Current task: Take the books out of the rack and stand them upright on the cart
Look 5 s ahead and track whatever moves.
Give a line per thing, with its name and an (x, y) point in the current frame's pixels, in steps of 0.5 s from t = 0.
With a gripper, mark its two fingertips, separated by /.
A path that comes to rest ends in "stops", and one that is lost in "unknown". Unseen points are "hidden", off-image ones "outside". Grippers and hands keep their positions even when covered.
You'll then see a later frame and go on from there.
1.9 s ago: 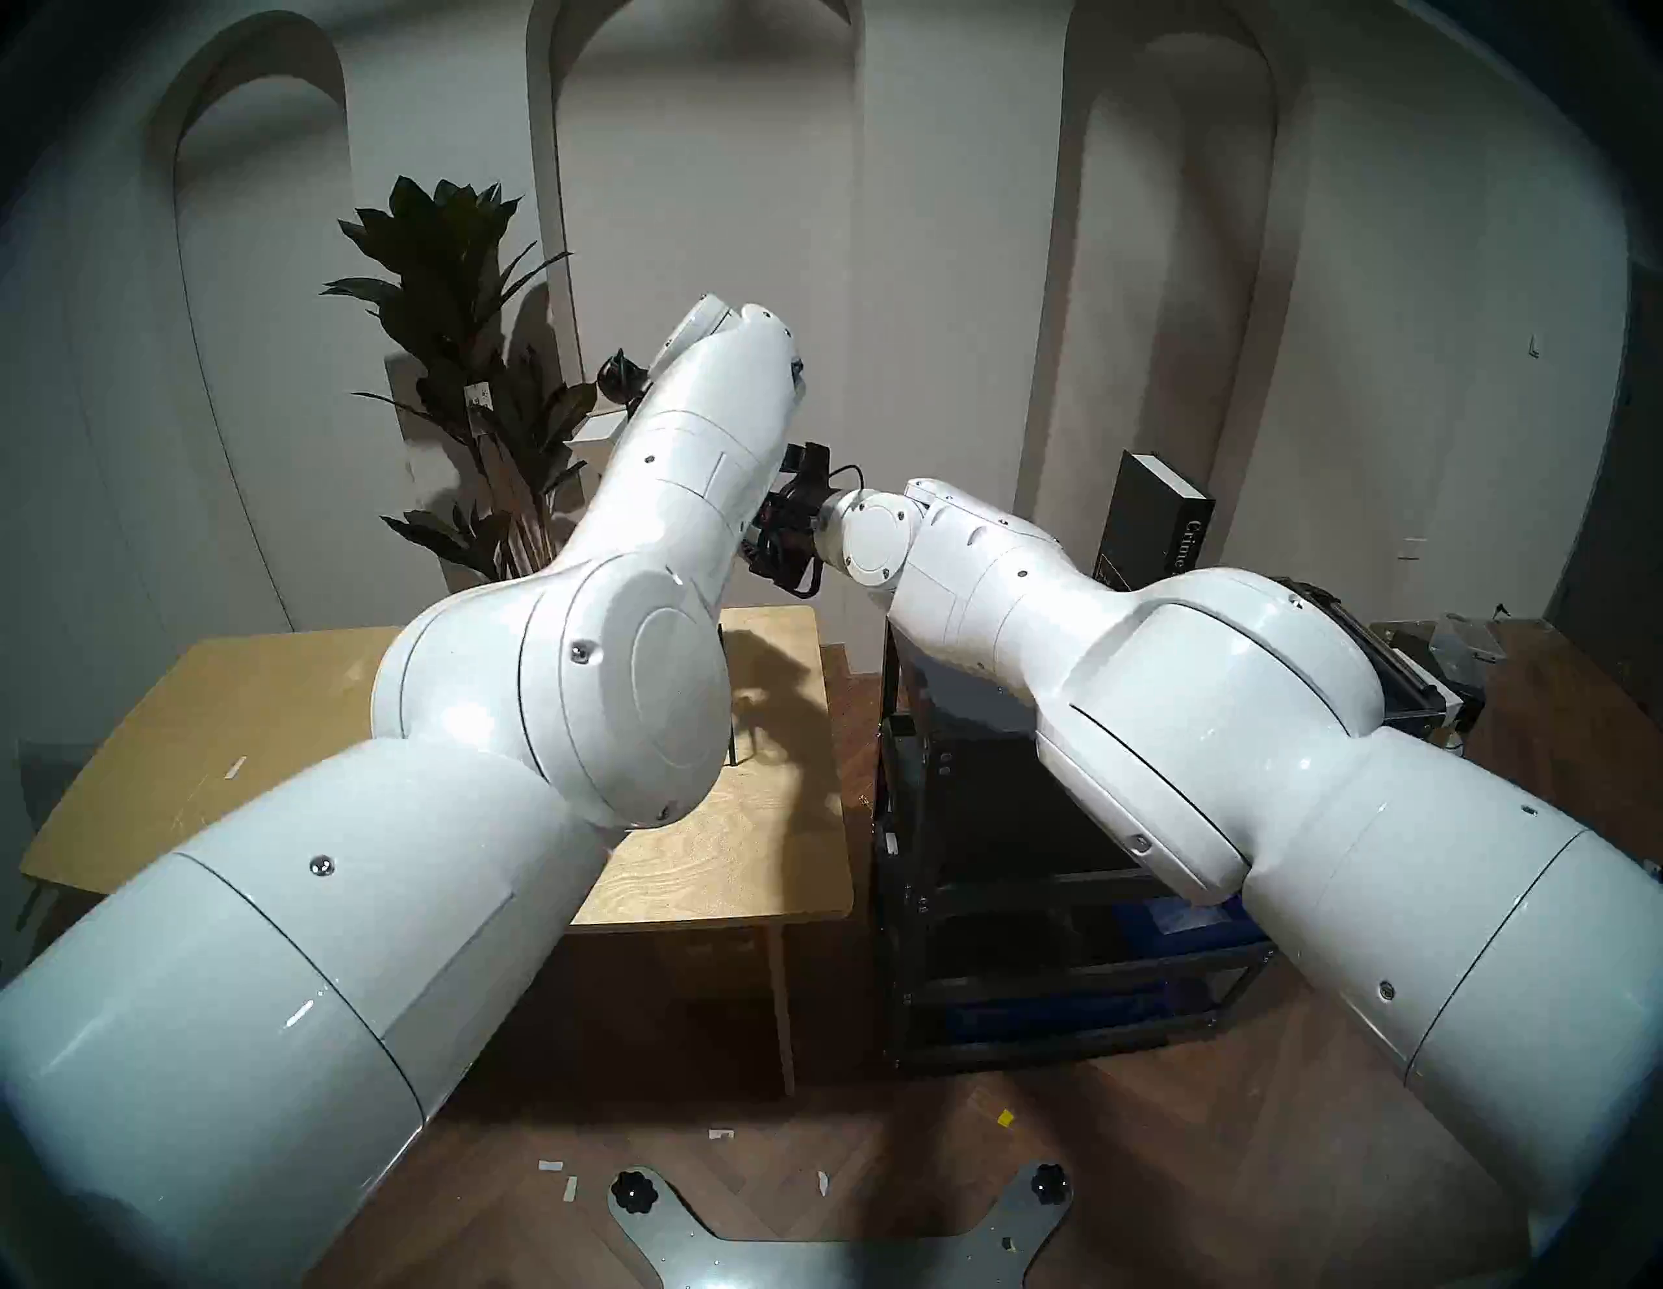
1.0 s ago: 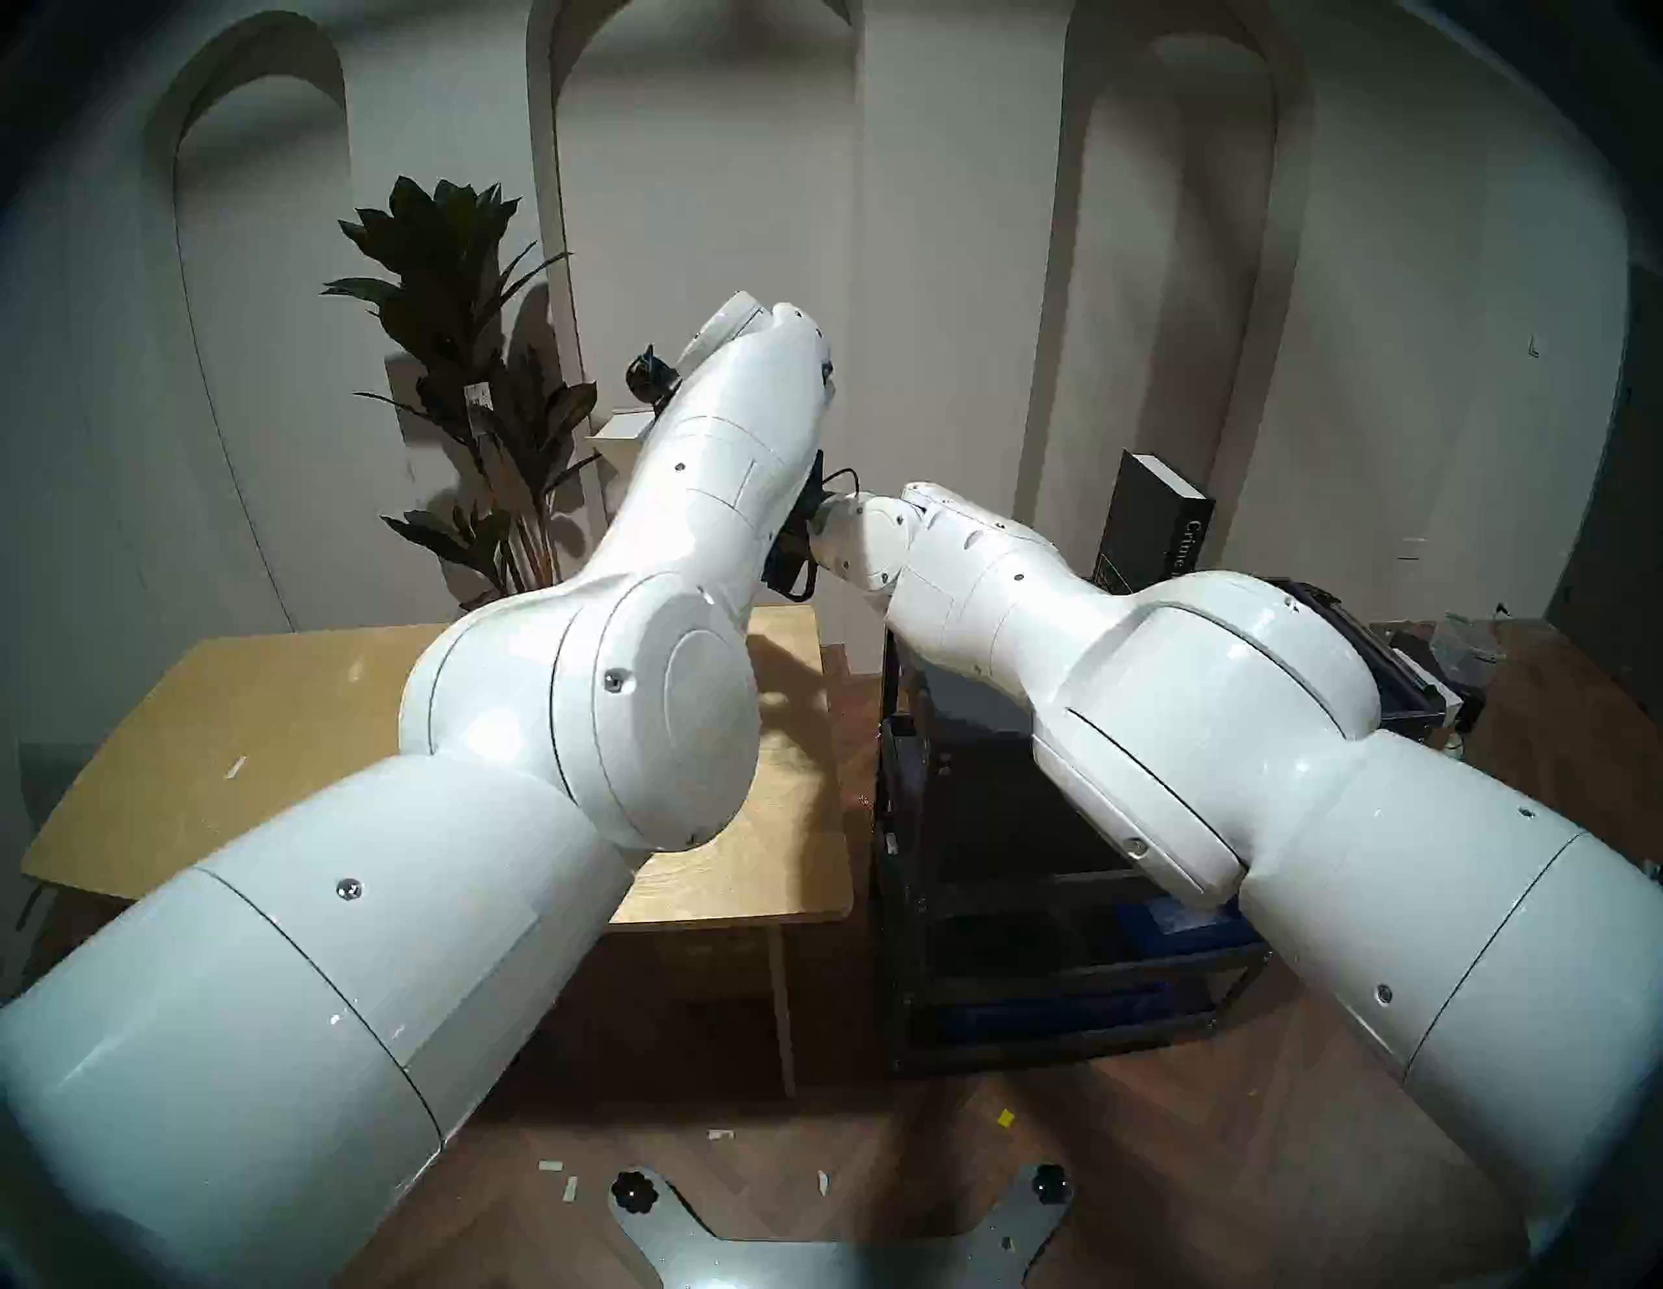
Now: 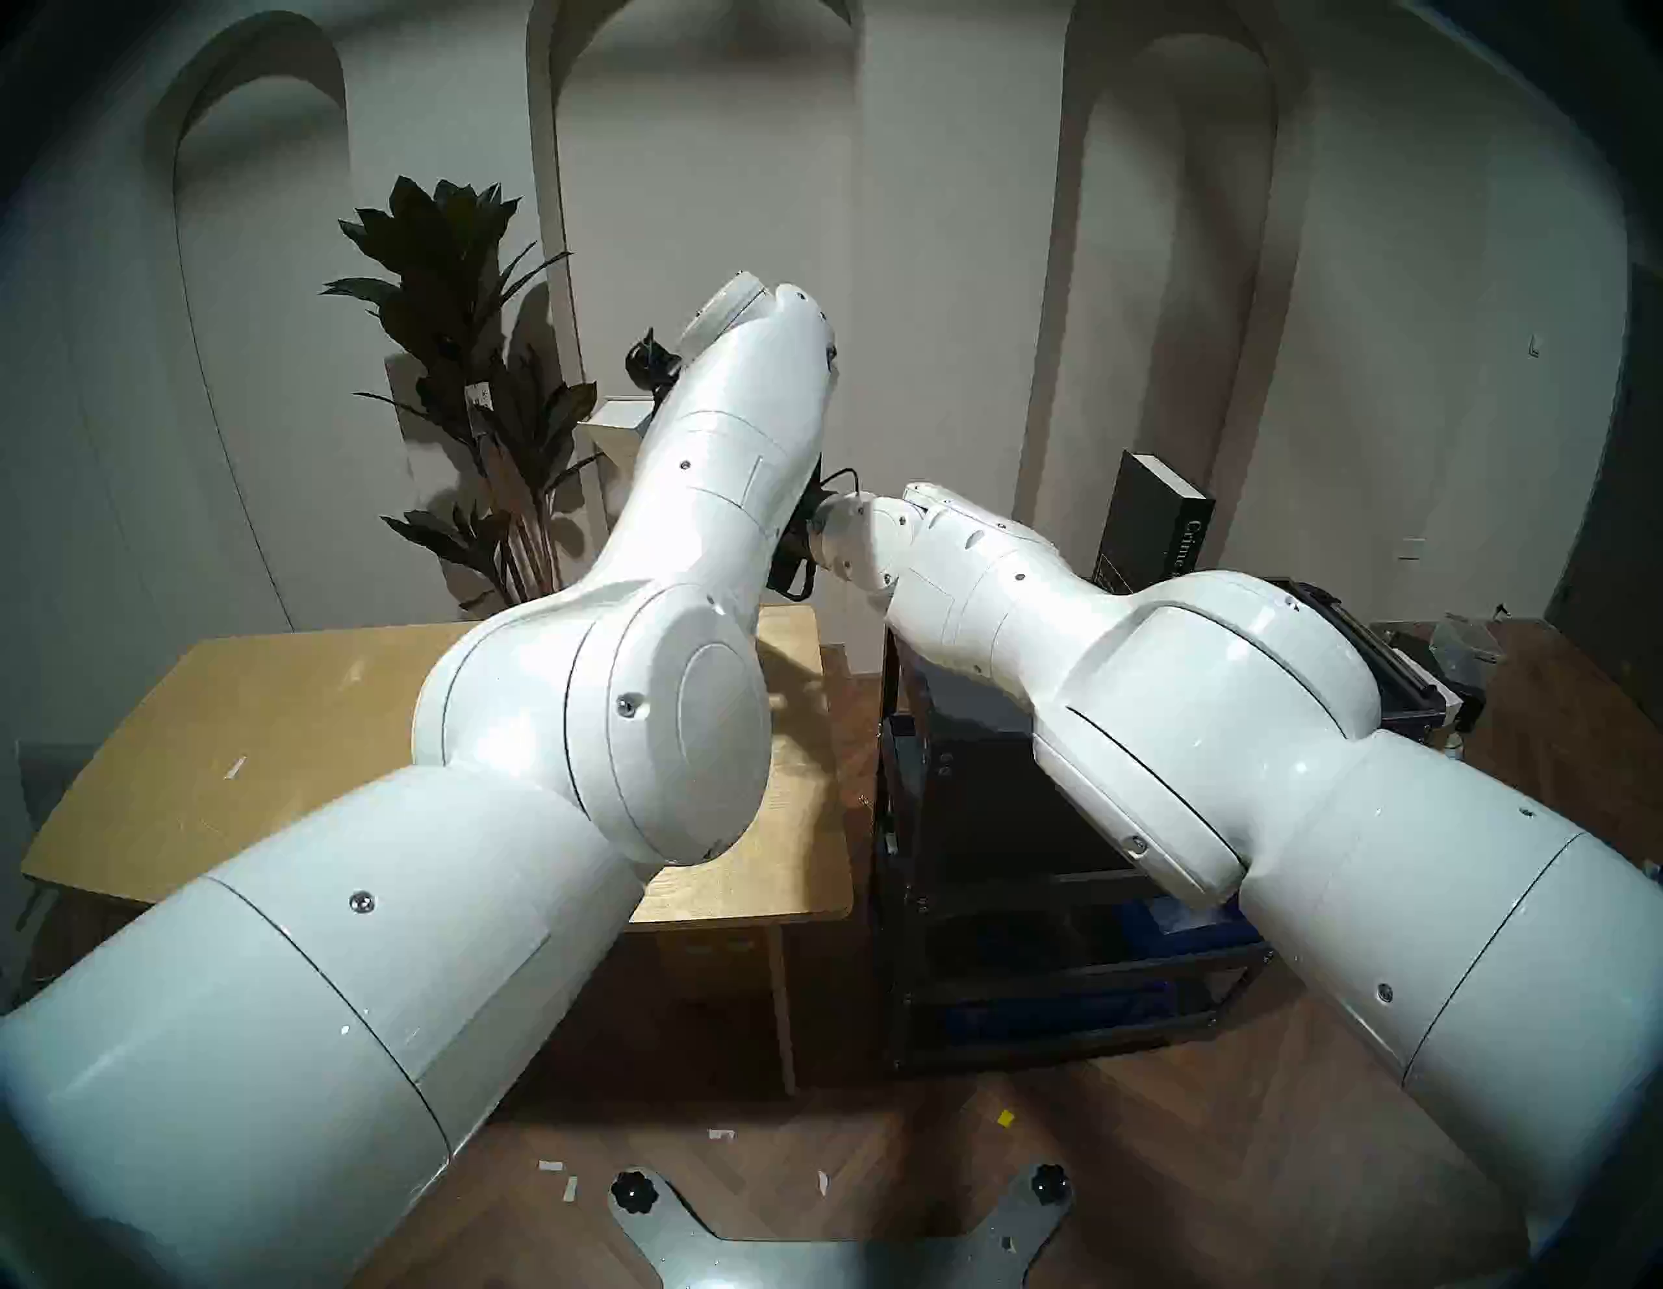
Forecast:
white book: (673, 478) (685, 477) (697, 477) (709, 476) (716, 476) (721, 480) (712, 489) (712, 481) (754, 481) (796, 484) (833, 482)
robot's left gripper: (645, 462)/(663, 441) (648, 451)/(666, 430) (665, 451)/(684, 430) (678, 459)/(697, 438) (688, 463)/(708, 443) (692, 468)/(713, 446) (674, 486)/(725, 437) (644, 438)/(695, 383) (486, 366)/(532, 298) (301, 413)/(338, 337) (235, 469)/(272, 392)
robot's right gripper: (731, 469)/(716, 538) (732, 475)/(716, 544) (734, 475)/(717, 544) (751, 473)/(733, 540) (754, 473)/(736, 540) (752, 474)/(733, 541) (747, 485)/(736, 521) (751, 469)/(738, 505) (784, 478)/(769, 511) (829, 489)/(810, 519) (851, 493)/(827, 517)

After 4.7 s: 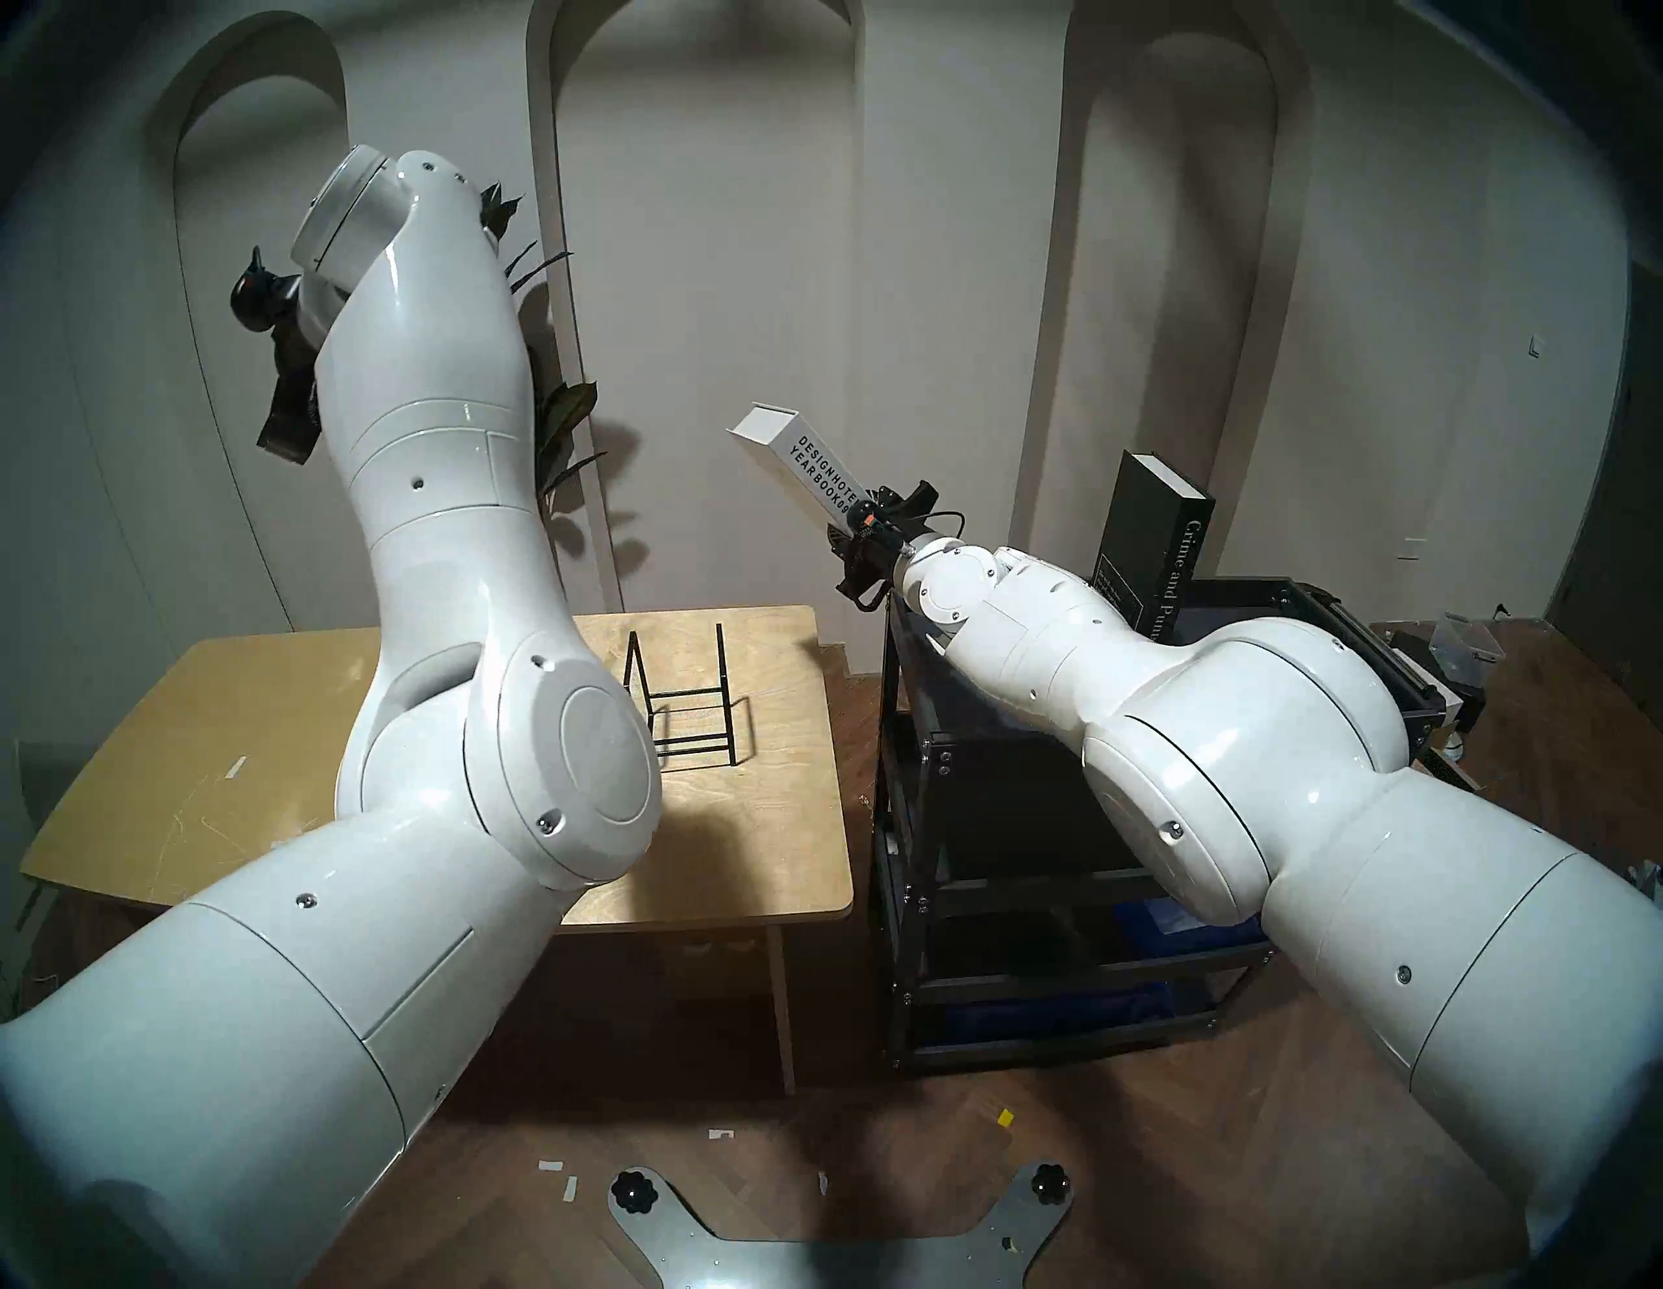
white book: (813, 486) (846, 480) (879, 474) (896, 472) (903, 483) (924, 498) (946, 519) (951, 538) (964, 551) (972, 561) (972, 564)
robot's left gripper: (264, 444)/(300, 367) (231, 472)/(271, 395) (268, 449)/(320, 375) (323, 438)/(389, 368) (352, 474)/(426, 410) (367, 501)/(448, 438) (404, 525)/(487, 467) (415, 525)/(498, 469) (430, 527)/(513, 473) (451, 518)/(536, 466) (450, 520)/(536, 468)
robot's right gripper: (839, 495)/(818, 523) (864, 489)/(837, 511) (897, 493)/(867, 508) (911, 498)/(881, 511) (912, 508)/(883, 520) (932, 528)/(903, 539) (956, 548)/(926, 557) (951, 565)/(921, 574) (968, 576)/(938, 584) (980, 589)/(950, 596) (978, 590)/(948, 597)

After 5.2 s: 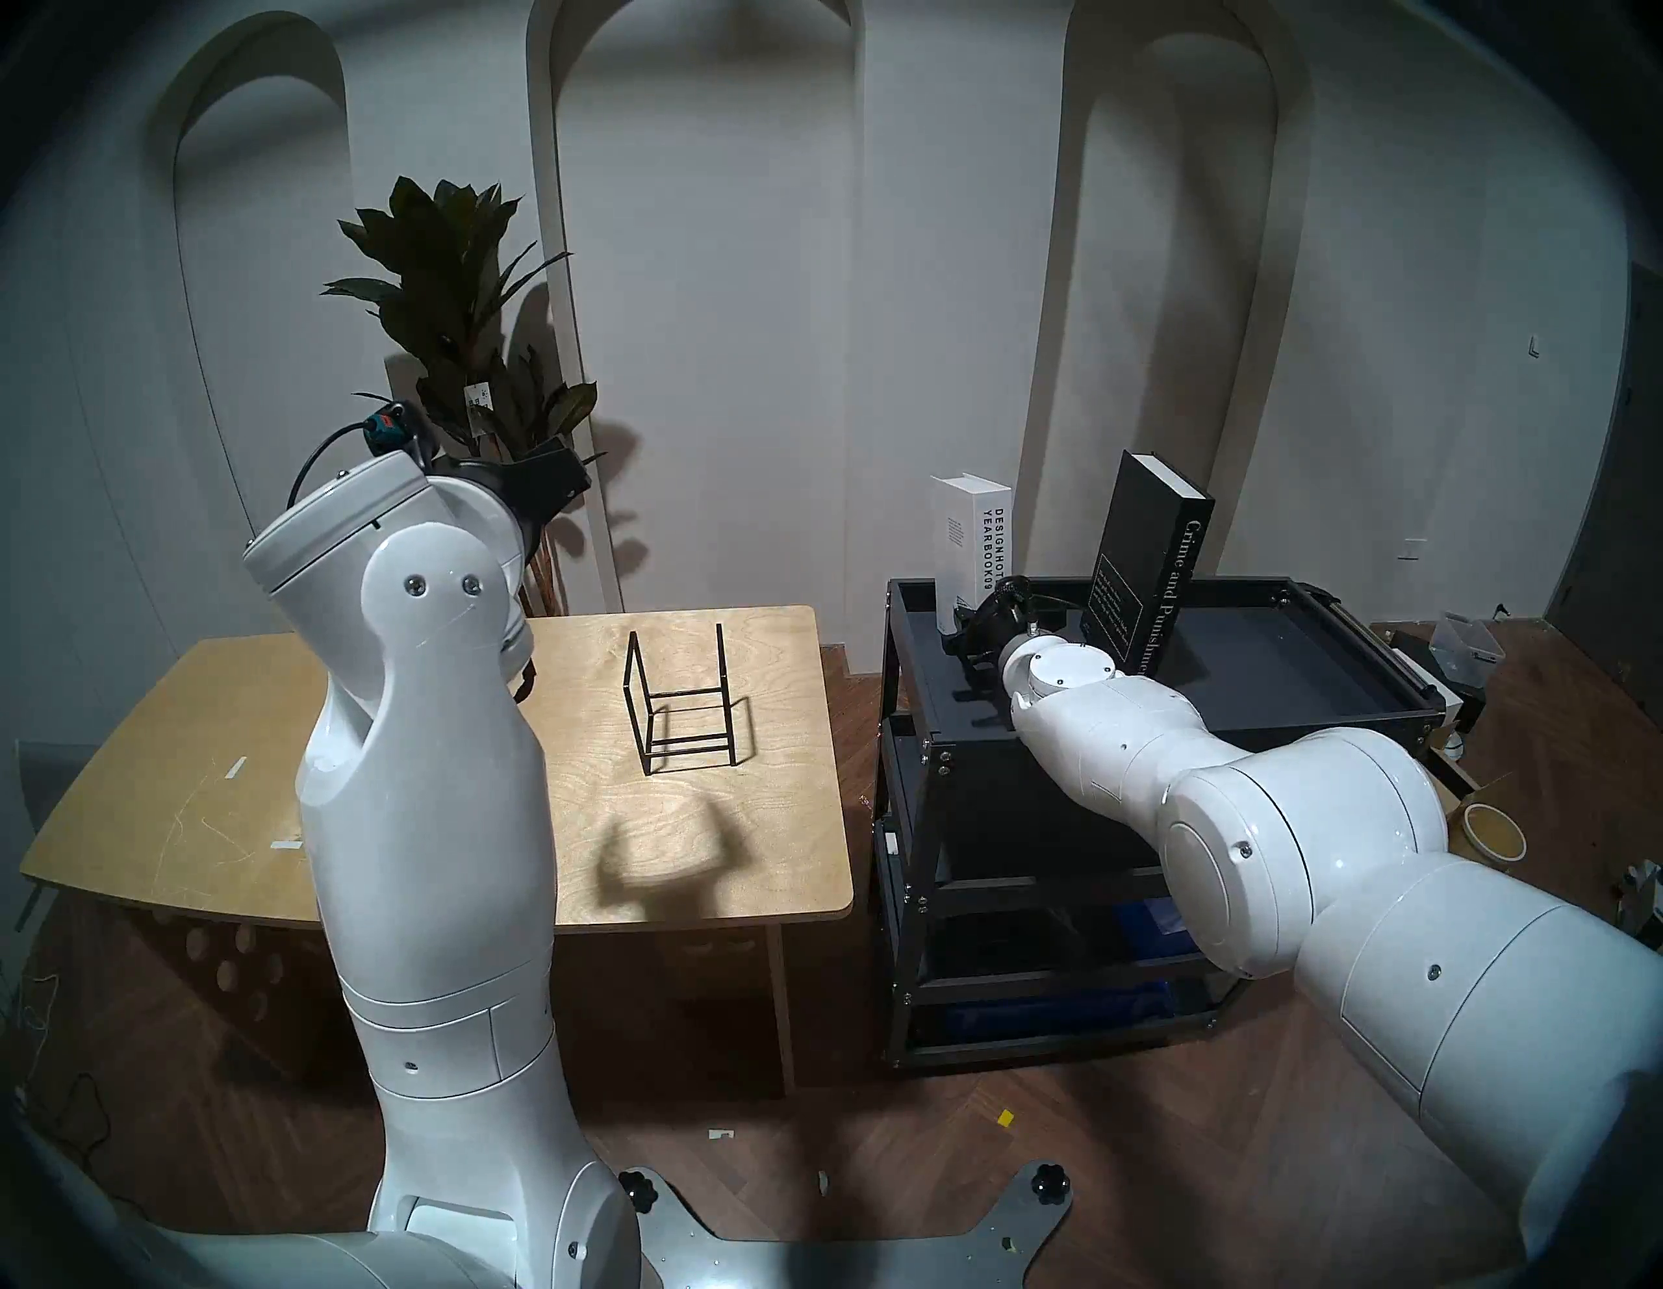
robot's left gripper: (452, 522)/(538, 470) (453, 523)/(539, 471) (452, 525)/(538, 472) (452, 524)/(537, 472) (426, 538)/(511, 483) (408, 549)/(491, 493) (430, 552)/(511, 497) (451, 546)/(531, 493) (433, 545)/(512, 489) (424, 557)/(506, 508) (417, 579)/(501, 546)
robot's right gripper: (978, 591)/(948, 598) (977, 593)/(946, 601) (986, 589)/(929, 605) (986, 587)/(929, 603) (980, 549)/(922, 566) (961, 505)/(901, 525) (969, 481)/(909, 503) (972, 448)/(912, 472) (919, 423)/(859, 452) (854, 376)/(800, 420) (850, 388)/(793, 422)

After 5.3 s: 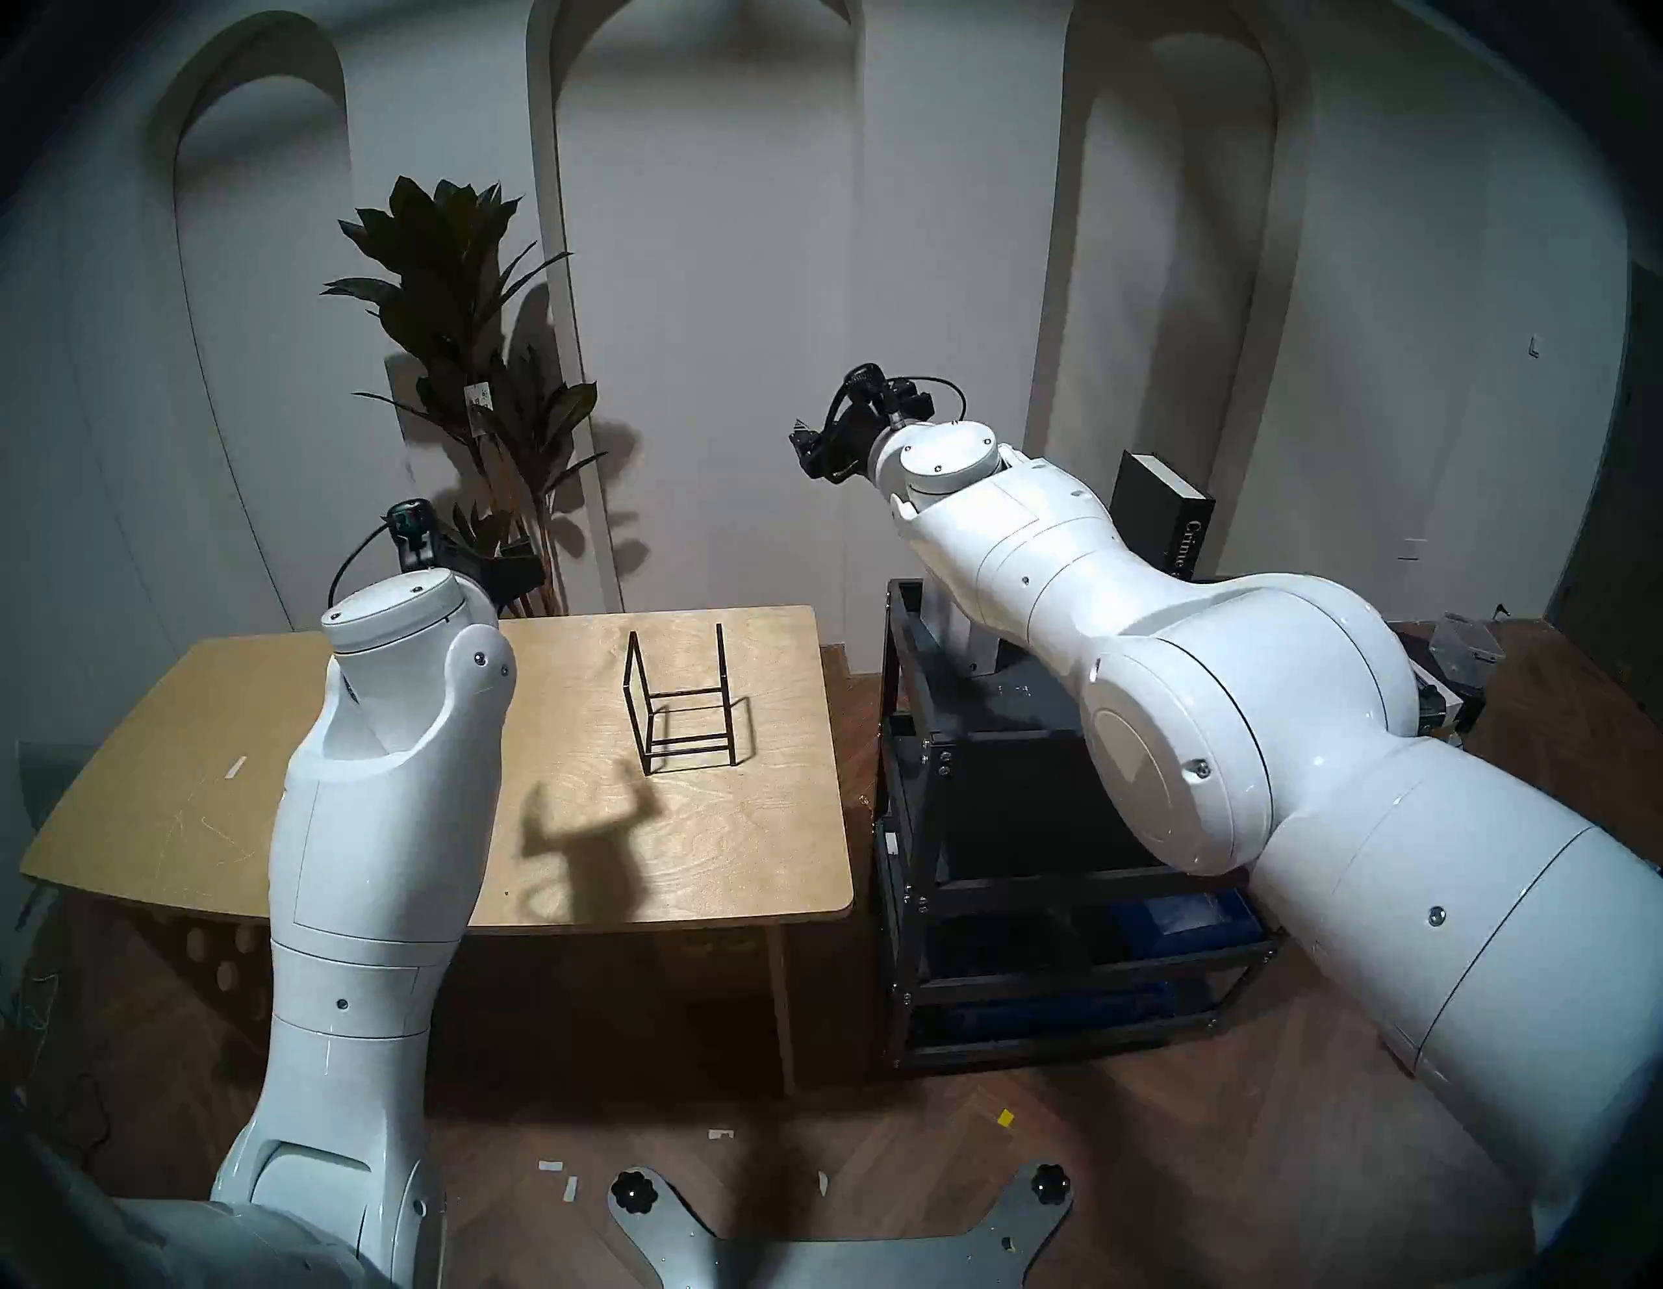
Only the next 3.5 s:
robot's left gripper: (412, 578)/(495, 553) (406, 589)/(486, 570) (417, 579)/(494, 566) (414, 560)/(490, 549) (409, 548)/(482, 537) (437, 541)/(508, 535) (453, 527)/(523, 525) (453, 516)/(523, 515)
robot's right gripper: (845, 389)/(785, 420) (846, 376)/(781, 390) (829, 404)/(763, 405) (817, 433)/(751, 425) (810, 451)/(744, 441) (826, 449)/(760, 442) (837, 447)/(772, 443) (837, 451)/(773, 448)

